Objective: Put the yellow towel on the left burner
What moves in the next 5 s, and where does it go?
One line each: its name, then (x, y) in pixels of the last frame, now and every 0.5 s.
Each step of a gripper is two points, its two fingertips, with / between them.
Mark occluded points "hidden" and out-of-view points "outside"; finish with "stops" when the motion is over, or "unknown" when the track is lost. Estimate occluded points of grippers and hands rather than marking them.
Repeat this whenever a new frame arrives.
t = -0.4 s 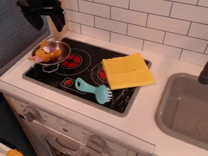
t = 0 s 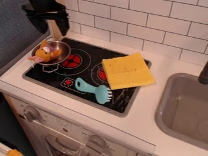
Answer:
yellow towel: (127, 71) (127, 71) (127, 71) (127, 71) (127, 71) (125, 70) (123, 68) (110, 62) (91, 54) (77, 49) (75, 49)
orange plush toy: (45, 53) (45, 53) (45, 53) (45, 53) (45, 53) (45, 53) (45, 53) (45, 53) (45, 53) (43, 54) (41, 55)
black robot gripper: (44, 34)/(64, 36) (72, 36)/(91, 41) (100, 39)/(118, 47) (115, 49)/(131, 60) (121, 64)/(136, 76) (118, 64)/(133, 76) (115, 64)/(129, 75) (102, 59)/(116, 68) (82, 51)/(96, 58) (68, 45)/(81, 52) (64, 44)/(78, 51)

